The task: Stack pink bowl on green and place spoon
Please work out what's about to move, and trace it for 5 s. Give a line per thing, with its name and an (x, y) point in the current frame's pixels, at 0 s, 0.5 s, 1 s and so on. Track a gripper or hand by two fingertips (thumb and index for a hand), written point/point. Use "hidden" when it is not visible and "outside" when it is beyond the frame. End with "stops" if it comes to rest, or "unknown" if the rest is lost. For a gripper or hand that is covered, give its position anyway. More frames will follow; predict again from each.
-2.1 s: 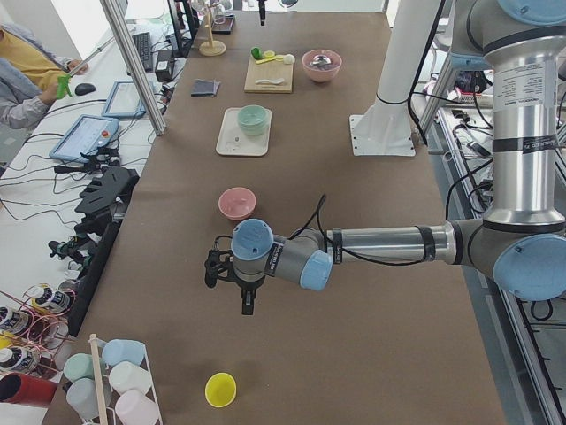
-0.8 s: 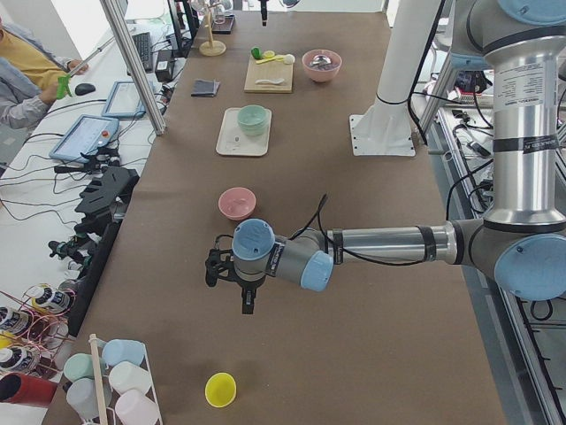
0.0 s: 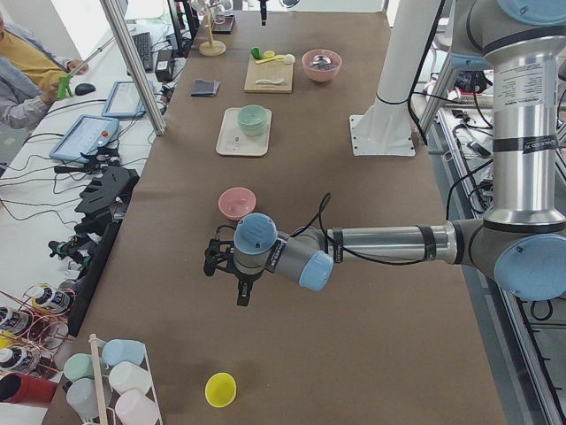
small pink bowl: (237, 204) (237, 204) (237, 204) (237, 204) (237, 204) (237, 204) (238, 203) (238, 203) (236, 188) (229, 153) (227, 109)
cola bottle: hidden hidden hidden hidden hidden (160, 7) (121, 20) (80, 34) (57, 42) stops
hand on the left: (58, 85)/(64, 89) (62, 82)/(66, 87) (65, 80)/(68, 85) (67, 78)/(70, 83) (67, 79)/(70, 84) (67, 80)/(70, 85) (60, 69)/(67, 72) (52, 57)/(64, 58) (48, 51)/(63, 51) stops
hand on the right: (77, 70)/(86, 70) (94, 49)/(101, 48) (111, 28)/(116, 25) (127, 10)/(131, 7) (140, 9)/(145, 6) (153, 8)/(159, 4) (119, 20)/(125, 18) (82, 33)/(89, 33) (61, 42)/(68, 42) stops
robot's left gripper: (243, 297)/(248, 267) (241, 295)/(247, 265) (241, 293)/(247, 263) (231, 271)/(239, 244) (231, 246)/(237, 221) (241, 221)/(244, 200) (241, 224)/(244, 204) (241, 225)/(243, 211) (240, 211)/(240, 210) (232, 165)/(232, 164) (230, 122)/(230, 122)
robot's right gripper: (265, 25)/(265, 16) (265, 25)/(264, 16) (265, 26)/(264, 18) (264, 33)/(262, 25) (262, 42)/(260, 35) (258, 56)/(258, 49) (258, 63)/(258, 57) (260, 66)/(260, 60) (258, 68)/(258, 62) (263, 73)/(263, 65) (271, 77)/(270, 69)

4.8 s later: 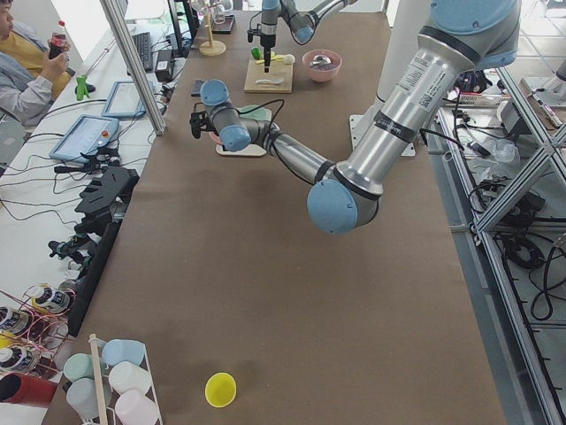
small pink bowl: (225, 134) (231, 105) (239, 108) (246, 111) (251, 112) stops
white spoon: (270, 81) (270, 81) (270, 81) (270, 81) (269, 81) (266, 81) (256, 86) (254, 98) (257, 108) (263, 114) (263, 114)
robot's left gripper: (229, 139)/(229, 138) (234, 112)/(234, 112) (241, 113)/(241, 112) (251, 116)/(251, 115) (247, 123)/(246, 115) (242, 124)/(240, 105) (236, 134)/(236, 113) (231, 157)/(232, 134) (230, 163)/(231, 141) (231, 164)/(232, 142) (232, 172)/(233, 150)
robot's right gripper: (268, 74)/(268, 66) (272, 80)/(272, 73) (272, 84)/(271, 77) (271, 85)/(270, 79) (270, 85)/(270, 81) (267, 84)/(267, 84) (258, 86)/(258, 86) (251, 98)/(251, 98) (249, 103)/(250, 102) (239, 88)/(247, 83) (239, 61)/(245, 56)

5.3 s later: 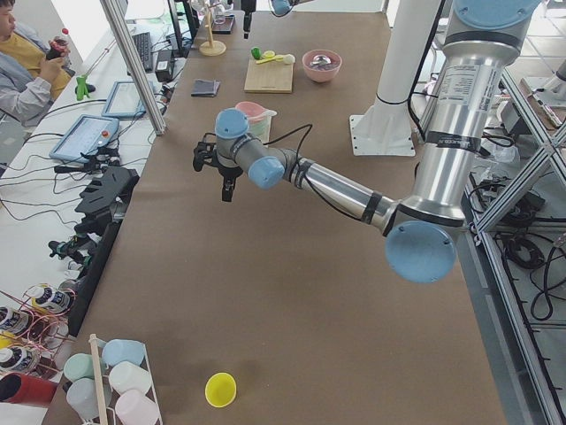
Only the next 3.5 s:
robot's left gripper: (228, 200)/(233, 177) (237, 267)/(249, 242) (246, 294)/(255, 266) (247, 299)/(251, 268) (248, 303)/(251, 272) (250, 310)/(254, 280) stops
robot's right gripper: (247, 38)/(249, 31) (258, 20)/(257, 13) (267, 20)/(264, 14) (265, 20)/(262, 13) (262, 20)/(261, 13) stops

